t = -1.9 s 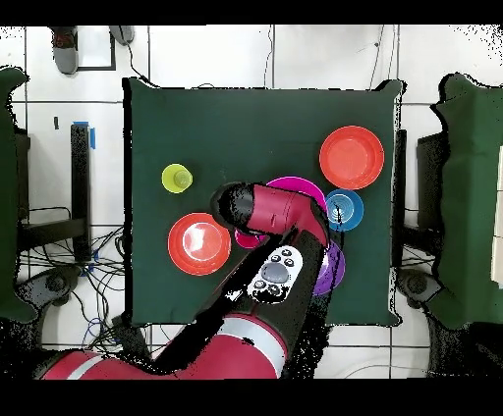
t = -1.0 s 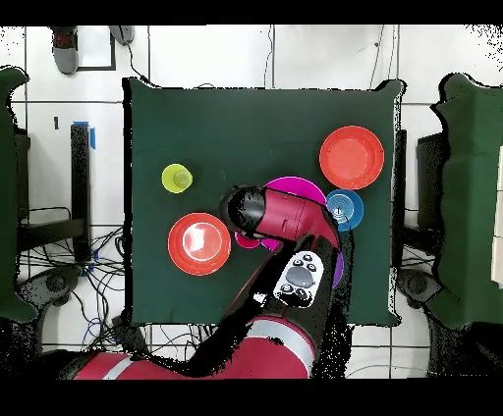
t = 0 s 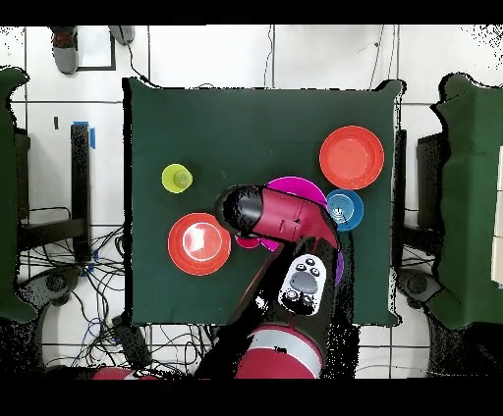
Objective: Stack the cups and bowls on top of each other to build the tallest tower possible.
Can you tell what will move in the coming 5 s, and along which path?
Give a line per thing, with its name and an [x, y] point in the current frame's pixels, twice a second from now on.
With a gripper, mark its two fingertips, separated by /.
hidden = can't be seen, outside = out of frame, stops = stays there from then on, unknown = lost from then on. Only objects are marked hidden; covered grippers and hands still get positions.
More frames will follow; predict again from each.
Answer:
gripper: [271, 209]/[271, 209] [272, 202]/[272, 202] [266, 199]/[275, 202] [263, 197]/[279, 203] [264, 197]/[279, 202] [264, 186]/[280, 191] [261, 175]/[277, 180] [260, 161]/[277, 166] [261, 156]/[277, 160] [264, 160]/[279, 164] [269, 163]/[284, 167]

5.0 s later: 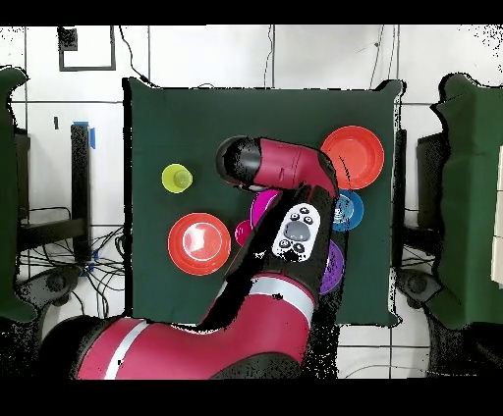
gripper: [270, 163]/[284, 167] [277, 160]/[292, 164] [285, 146]/[300, 150] [293, 133]/[309, 136] [294, 128]/[309, 131] [298, 126]/[313, 129] [304, 127]/[318, 130] [311, 128]/[325, 131] [318, 129]/[333, 133] stops

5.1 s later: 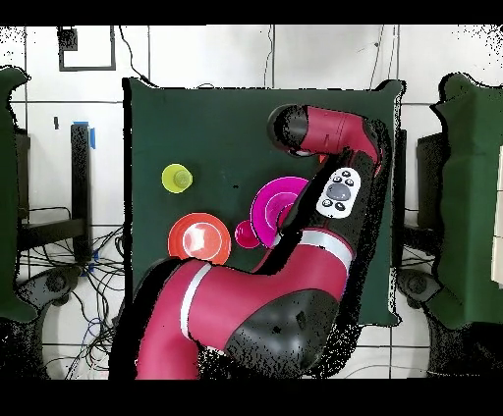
gripper: [315, 130]/[330, 133] [310, 132]/[324, 136] [310, 134]/[324, 138] [312, 138]/[326, 142] [318, 143]/[332, 147] [317, 150]/[331, 154] [312, 154]/[325, 158] [311, 154]/[324, 158] [312, 154]/[325, 158] [314, 156]/[328, 160] [317, 158]/[330, 161]

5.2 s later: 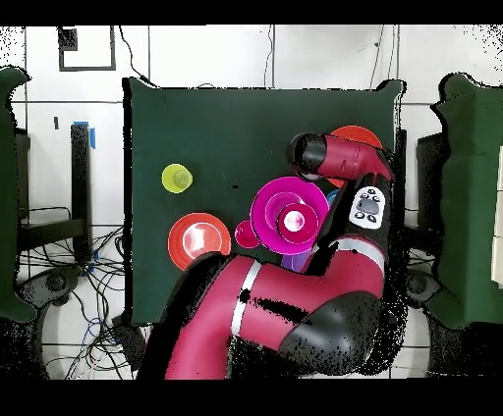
red bowl: [351, 158] [356, 157] [362, 157] [361, 157] [360, 157] [358, 159] [358, 160] [362, 165] [365, 167] [364, 165] [360, 161]
gripper: [318, 158]/[330, 161] [331, 153]/[332, 153] [332, 154]/[332, 154] [332, 154]/[332, 154] [332, 151]/[332, 151] [330, 150]/[330, 150] [330, 150]/[330, 150] [332, 155]/[332, 155] [333, 159]/[333, 159] [334, 156]/[334, 156] [330, 150]/[330, 150]

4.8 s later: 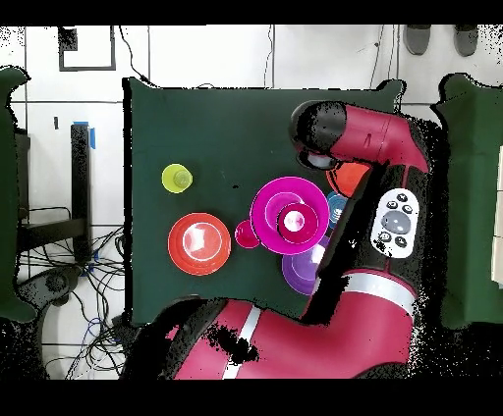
red bowl: [363, 163] [355, 158] [347, 157] [345, 157] [338, 156] [326, 157] [315, 161] [309, 166] [305, 171] [304, 175] [305, 183]
gripper: [332, 153]/[332, 153] [324, 147]/[324, 147] [316, 147]/[316, 147] [315, 148]/[315, 148] [307, 149]/[307, 149] [293, 151]/[293, 151] [283, 157]/[283, 157] [281, 164]/[281, 164] [281, 169]/[281, 169] [281, 175]/[281, 175] [282, 182]/[282, 182]

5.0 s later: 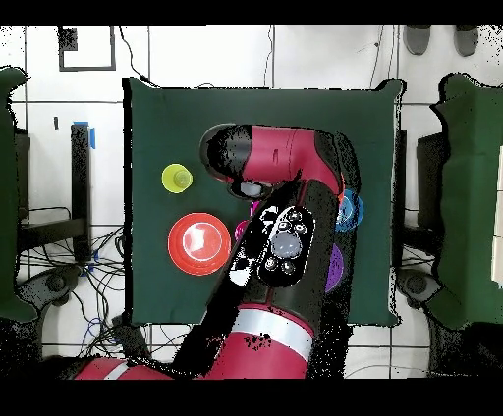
red bowl: [305, 183] [303, 193] [301, 202] [296, 207] [295, 208] [297, 207] [302, 207] [305, 209] [307, 211] stops
gripper: [282, 182]/[282, 182] [280, 194]/[280, 194] [279, 201]/[279, 201] [274, 208]/[274, 208] [273, 209]/[273, 209] [274, 206]/[274, 206] [278, 200]/[278, 200] [281, 203]/[281, 203] stops

